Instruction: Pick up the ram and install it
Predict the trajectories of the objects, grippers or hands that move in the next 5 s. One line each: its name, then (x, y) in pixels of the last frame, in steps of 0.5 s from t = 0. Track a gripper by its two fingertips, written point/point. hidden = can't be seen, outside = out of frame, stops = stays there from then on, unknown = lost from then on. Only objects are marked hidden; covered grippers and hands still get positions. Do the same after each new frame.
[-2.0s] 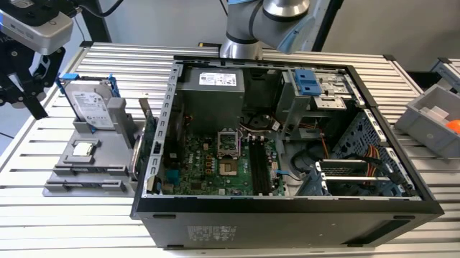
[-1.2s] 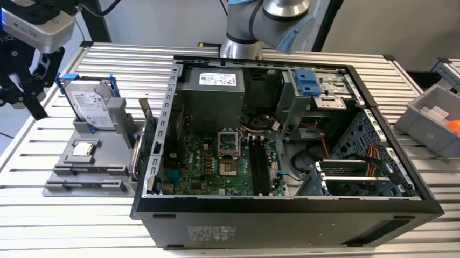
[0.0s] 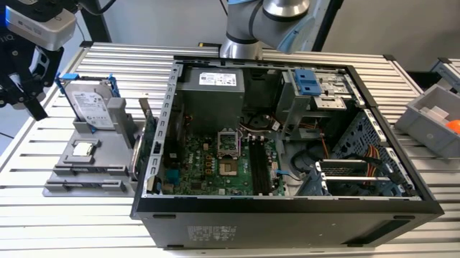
gripper: (39, 116)/(39, 116) (39, 116)/(39, 116) (40, 116)/(40, 116) (40, 116)/(40, 116) (42, 114)/(42, 114) (45, 111)/(45, 111) stops

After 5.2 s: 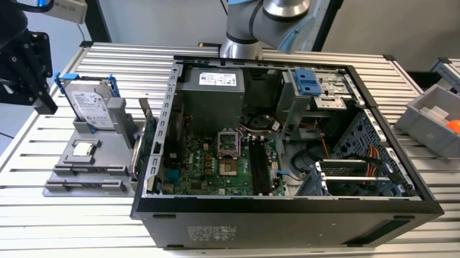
gripper: (49, 111)/(49, 111) (49, 111)/(49, 111) (52, 112)/(52, 112) (52, 112)/(52, 112) (52, 112)/(52, 112) (52, 112)/(52, 112) (58, 85)/(36, 129) (58, 85)/(36, 129) (58, 85)/(36, 129) (59, 86)/(36, 130) (61, 87)/(35, 131)

